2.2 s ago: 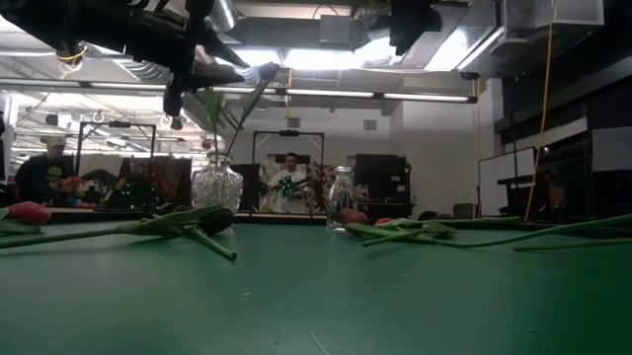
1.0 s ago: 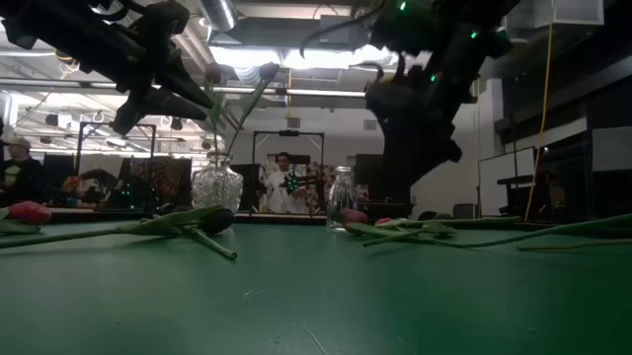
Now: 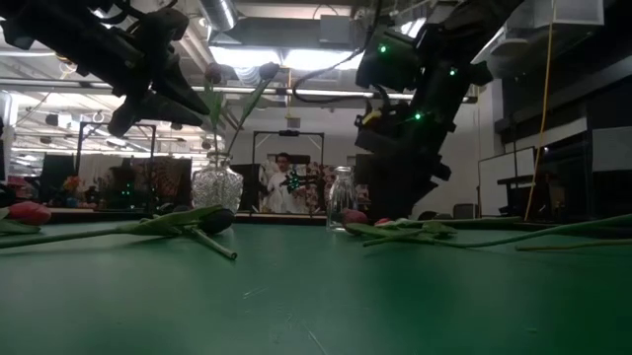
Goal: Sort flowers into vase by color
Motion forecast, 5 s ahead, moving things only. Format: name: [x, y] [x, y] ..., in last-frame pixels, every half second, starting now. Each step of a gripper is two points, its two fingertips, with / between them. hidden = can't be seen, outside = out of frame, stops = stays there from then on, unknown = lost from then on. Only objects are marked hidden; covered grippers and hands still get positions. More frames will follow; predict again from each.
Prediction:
pink tulip with long stem: [456, 232] [459, 231] [441, 218] [368, 129] hidden hidden hidden hidden hidden hidden hidden
dark purple tulip: [413, 233] [414, 233] [409, 224] [395, 180] [379, 198] [365, 236] stops
pink-red tulip: [442, 223] [442, 223] [432, 219] [421, 208] [414, 214] [409, 225] stops
robot's left gripper: [202, 123]/[208, 114] [202, 124]/[207, 115] [202, 123]/[208, 114] [208, 114]/[214, 104] [234, 35]/[236, 22] [236, 27]/[238, 14] [239, 20]/[239, 7] [247, 16]/[246, 5] [248, 6]/[248, 3] [249, 7]/[249, 7] [241, 20]/[241, 20]
robot's right gripper: [373, 214]/[390, 216] [376, 231]/[386, 230] [366, 219]/[367, 219] [296, 106]/[296, 106] outside outside outside outside outside outside outside

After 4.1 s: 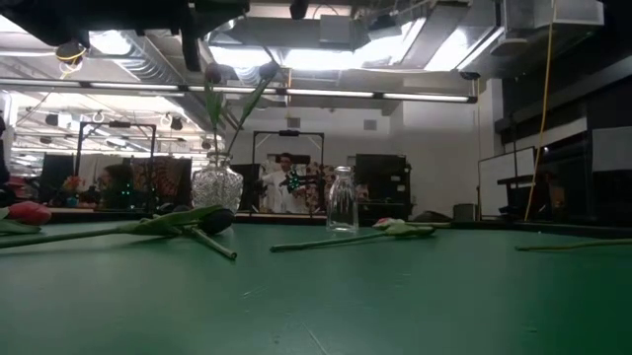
pink tulip with long stem: hidden hidden hidden [214, 35] [215, 54] [220, 79] [228, 103] [234, 120] stops
robot's left gripper: [248, 6]/[248, 5] [249, 9]/[249, 9] [235, 24]/[235, 24] [216, 51]/[216, 51] [209, 55]/[209, 55] [217, 82]/[217, 82] [219, 98]/[221, 97] [218, 103]/[226, 101] [213, 97]/[223, 94] [198, 91]/[209, 88] [202, 88]/[212, 78]
robot's right gripper: outside outside outside outside outside outside outside outside outside outside [361, 79]/[371, 84]

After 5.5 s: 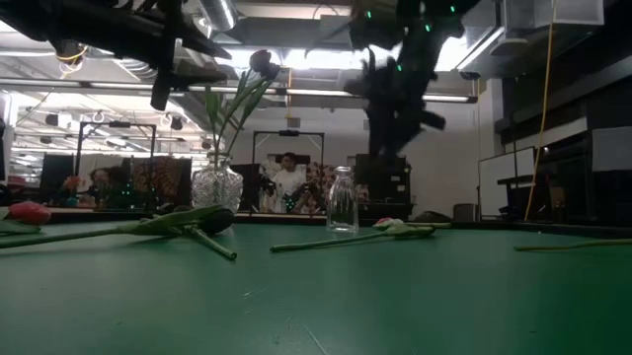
pink-red tulip: [409, 225] [409, 225] [411, 225] [414, 225] [417, 225] [400, 189] [411, 226] [411, 226] [411, 226] [417, 226] [405, 193]
robot's left gripper: [228, 76]/[232, 59] [228, 77]/[232, 60] [227, 79]/[232, 62] [226, 83]/[231, 67] [225, 85]/[230, 69] [225, 85]/[230, 69] [224, 89]/[229, 73] [222, 94]/[228, 79] [221, 96]/[227, 81] [221, 97]/[227, 82] [219, 101]/[225, 87]
robot's right gripper: [372, 156]/[384, 159] [391, 189]/[408, 191] [388, 205]/[410, 207] [396, 219]/[409, 220] [401, 220]/[402, 220] [389, 187]/[390, 188] [396, 164]/[396, 164] [383, 187]/[401, 193] [380, 219]/[397, 223] [394, 229]/[396, 229] [385, 193]/[385, 193]

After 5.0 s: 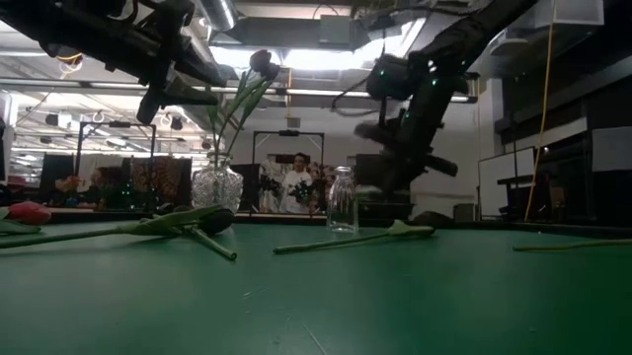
pink-red tulip: [405, 193] [382, 132] [360, 71] [354, 76] [350, 92] [345, 103] [341, 114] [336, 122] [332, 140] stops
robot's right gripper: [385, 193]/[385, 193] [335, 77]/[335, 78] [341, 50]/[341, 50] [347, 74]/[347, 74] [342, 84]/[342, 85] [336, 98]/[336, 99] [333, 107]/[334, 108] [328, 112]/[331, 118] [336, 114]/[344, 129] [421, 115]/[428, 134] [596, 144]/[596, 164]

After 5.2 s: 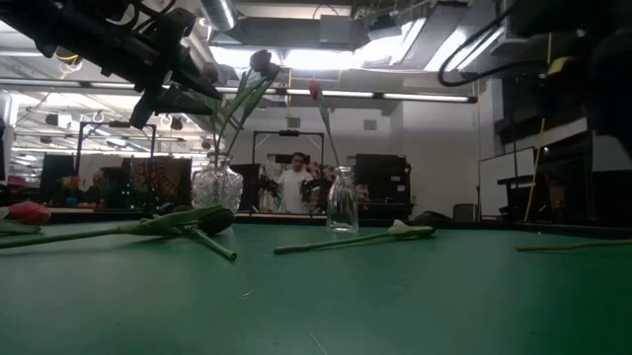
red tulip: [604, 244] [604, 244] [604, 244] [604, 244] [607, 231] [606, 199] [565, 125] [469, 90] [436, 88] [416, 95] [397, 103]
robot's right gripper: outside outside outside outside outside outside [540, 101]/[540, 101] [446, 90]/[446, 89] [433, 92]/[432, 92] [418, 81]/[417, 80] [405, 97]/[404, 96]

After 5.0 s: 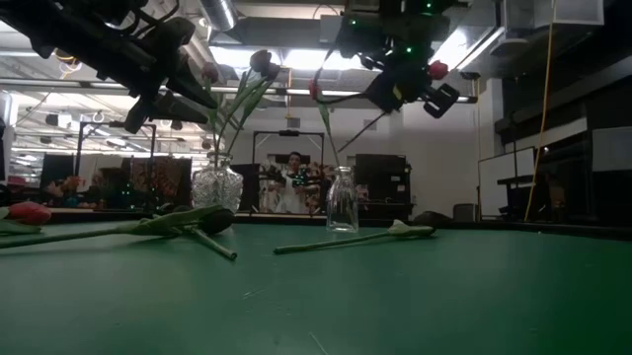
red tulip: [397, 103] [397, 80] hidden hidden hidden hidden hidden hidden hidden hidden hidden
robot's left gripper: [208, 120]/[216, 107] [229, 75]/[232, 57] [233, 3]/outside outside outside outside outside outside outside outside outside
robot's right gripper: [405, 97]/[404, 96] [405, 85]/[404, 84] [377, 47]/[377, 46] [342, 10]/[341, 9] outside outside outside outside outside outside outside

